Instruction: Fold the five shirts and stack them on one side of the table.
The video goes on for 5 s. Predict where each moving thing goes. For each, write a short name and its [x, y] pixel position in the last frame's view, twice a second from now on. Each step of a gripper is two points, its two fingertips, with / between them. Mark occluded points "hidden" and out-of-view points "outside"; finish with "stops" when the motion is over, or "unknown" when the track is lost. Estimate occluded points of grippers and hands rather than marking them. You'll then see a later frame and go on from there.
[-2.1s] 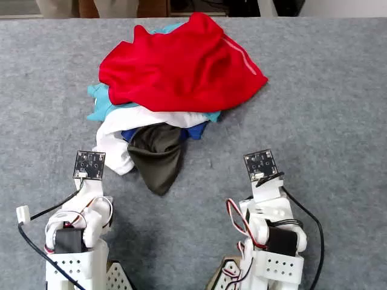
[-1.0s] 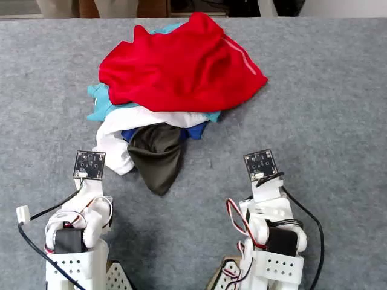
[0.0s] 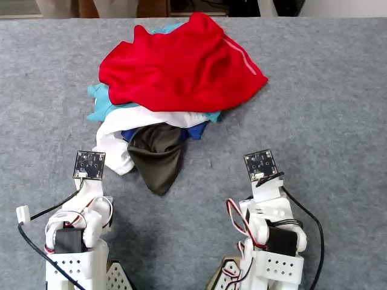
red shirt: [181, 68] [181, 68] [181, 68] [181, 68] [181, 68] [181, 68] [181, 68] [178, 66] [172, 64] [249, 62] [320, 98]
left gripper: [90, 205]/[94, 205] [90, 205]/[94, 205] [90, 205]/[94, 205] [73, 169]/[77, 169] outside [6, 139]/[25, 137] [13, 151]/[37, 156] [18, 160]/[44, 171] [17, 163]/[43, 174] [40, 143]/[77, 143] [101, 113]/[149, 101]
right gripper: [259, 204]/[263, 204] [259, 204]/[263, 204] [259, 204]/[263, 204] [263, 181]/[267, 180] [296, 129]/[300, 128] [254, 86]/[272, 83] [182, 80]/[207, 71] [168, 77]/[185, 69] [184, 65]/[191, 62] [281, 47]/[286, 47] [331, 78]/[336, 79]

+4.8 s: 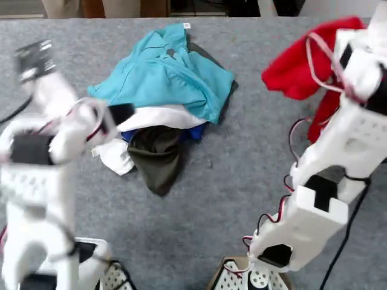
red shirt: [323, 74] [314, 134] [313, 135] [313, 135] [313, 135] [313, 135] [313, 136] [311, 137] [307, 138] [267, 133] [154, 114]
turquoise shirt: [164, 78] [164, 78] [166, 78] [152, 80] [36, 85] [20, 89] [48, 100] [46, 100] [41, 96] [29, 103] [29, 101]
white shirt: [140, 126] [140, 126] [144, 124] [121, 121] [21, 123] [18, 113] [64, 120] [60, 119] [40, 119] [20, 124] [19, 122]
dark blue shirt: [166, 126] [166, 126] [168, 126] [157, 129] [86, 113] [44, 127] hidden hidden hidden hidden hidden
dark olive shirt: [164, 134] [164, 134] [167, 132] [150, 127] [60, 121] [32, 124] [51, 148] [51, 148] [42, 149] [23, 151] [22, 151]
left gripper: [79, 122]/[133, 109] [134, 98]/[174, 91] [145, 106]/[171, 103] [127, 104]/[132, 104] [1, 115]/[5, 112] outside [36, 99]/[61, 89] [30, 113]/[48, 114] [25, 128]/[33, 128] outside outside
right gripper: [351, 54]/[356, 56] [301, 114]/[306, 114] [283, 146]/[288, 146] [283, 146]/[288, 146] [283, 146]/[288, 146] [283, 145]/[288, 144] [282, 145]/[287, 144] [277, 145]/[282, 145] [269, 146]/[273, 146] [228, 133]/[233, 131] [196, 93]/[201, 89]

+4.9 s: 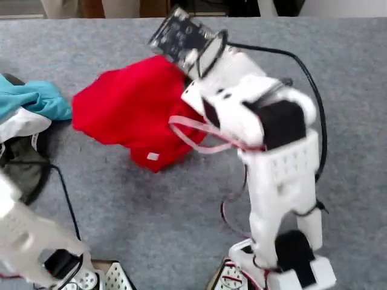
red shirt: [148, 110] [178, 128] [202, 143] [206, 146] [206, 146] [206, 146] [207, 146] [218, 146] [231, 146] [228, 148] [227, 147]
turquoise shirt: [29, 103] [30, 95] [30, 86] [30, 74] stops
white shirt: [19, 124] [18, 113] [18, 102] [20, 92] [19, 95] [18, 98] stops
dark olive shirt: [22, 154] [20, 141] [22, 127] [35, 118] stops
left gripper: outside outside outside [23, 128]/[31, 125] [28, 140]/[43, 135] [34, 151]/[55, 145] [44, 174]/[66, 164] [73, 176]/[99, 166] [118, 158]/[148, 152] [146, 148]/[163, 145] [136, 132]/[145, 130]
right gripper: [189, 85]/[193, 81] [227, 126]/[231, 123] [255, 161]/[263, 157] [243, 170]/[262, 160] [211, 160]/[229, 148] [180, 150]/[196, 136] [175, 142]/[183, 134] [229, 133]/[234, 132] [297, 131]/[302, 131] [298, 140]/[311, 141] [300, 126]/[319, 127]

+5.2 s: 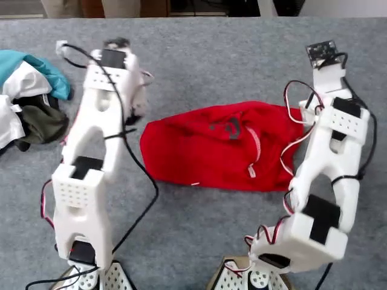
red shirt: [227, 147] [228, 146] [230, 145] [213, 143] [172, 143] [162, 146] [161, 149] [181, 159] [185, 168] [176, 176] [172, 179]
left gripper: [127, 124]/[135, 121] [143, 159]/[151, 157] [152, 161]/[157, 160] [124, 150]/[128, 150] [70, 143]/[75, 142] [69, 171]/[74, 170] [72, 178]/[77, 178] [72, 178]/[77, 177] [63, 186]/[68, 185] [48, 201]/[52, 197] [47, 190]/[58, 185]
right gripper: [303, 118]/[322, 118] [296, 114]/[315, 113] [289, 114]/[307, 111] [284, 117]/[303, 112] [277, 124]/[295, 117] [200, 147]/[218, 135] [210, 141]/[218, 136] [265, 158]/[270, 156] [283, 162]/[288, 160] [273, 151]/[278, 149] [272, 155]/[279, 151]

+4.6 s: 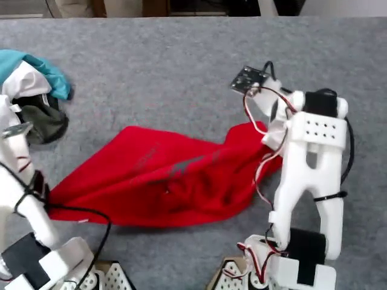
red shirt: [174, 178] [171, 180] [168, 182] [164, 184] stops
left gripper: [45, 204]/[48, 200] [47, 186]/[60, 181] [49, 169]/[71, 162] [51, 152]/[83, 143] [73, 156]/[105, 148] [95, 159]/[126, 153] [93, 160]/[124, 155] [86, 161]/[118, 154] stops
right gripper: [272, 149]/[276, 147] [273, 156]/[280, 151] [274, 164]/[284, 156] [275, 172]/[287, 161] [262, 155]/[277, 147] [248, 138]/[266, 134] [208, 147]/[225, 139] [219, 136]/[231, 129] [232, 134]/[246, 128] [230, 135]/[246, 131] [233, 129]/[247, 127]

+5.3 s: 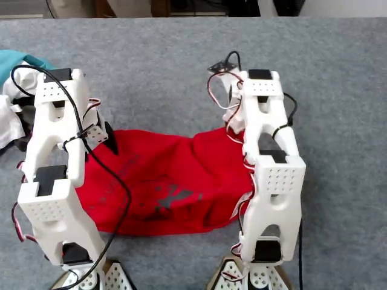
red shirt: [164, 184] [181, 176] [198, 169] [204, 168] [205, 175] [205, 177] [204, 175] [203, 173] [199, 167] [197, 162] [196, 160]
left gripper: [86, 161]/[117, 154] [104, 149]/[135, 141] [122, 138]/[154, 129] [144, 140]/[162, 136] [153, 164]/[160, 164] [147, 168]/[159, 167] [140, 153]/[161, 151] [142, 140]/[159, 138] [146, 106]/[155, 105] [137, 93]/[160, 87] [127, 85]/[150, 75]
right gripper: [236, 131]/[243, 130] [269, 118]/[275, 118] [301, 105]/[306, 106] [308, 107]/[313, 109] [304, 112]/[309, 114] [303, 114]/[307, 115] [302, 116]/[307, 117] [302, 117]/[307, 118] [301, 118]/[306, 119] [300, 114]/[305, 115] [298, 113]/[303, 114]

